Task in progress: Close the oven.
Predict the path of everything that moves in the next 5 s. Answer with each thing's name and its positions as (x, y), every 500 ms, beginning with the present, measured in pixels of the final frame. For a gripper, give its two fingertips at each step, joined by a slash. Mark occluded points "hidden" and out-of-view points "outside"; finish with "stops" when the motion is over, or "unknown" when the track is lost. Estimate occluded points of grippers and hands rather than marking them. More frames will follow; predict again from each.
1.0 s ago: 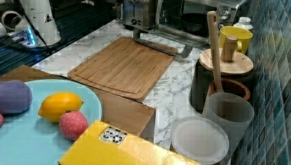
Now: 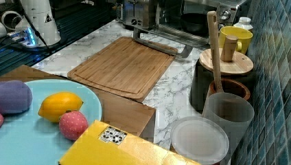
glass toaster oven door: (172, 39) (172, 39) (172, 39) (172, 39) (172, 39) (172, 39) (172, 39) (172, 36) (173, 32) (175, 28) (179, 23)
black robot gripper: outside outside (145, 28)/(151, 27) (146, 39)/(151, 38) (147, 45)/(152, 45) (149, 45)/(154, 44) (151, 44)/(156, 44) (154, 40)/(159, 39) (157, 33)/(162, 32) (159, 27)/(164, 26) outside

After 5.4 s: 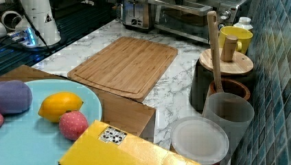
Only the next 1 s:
glass toaster oven door: (182, 19) (178, 24) (172, 39)

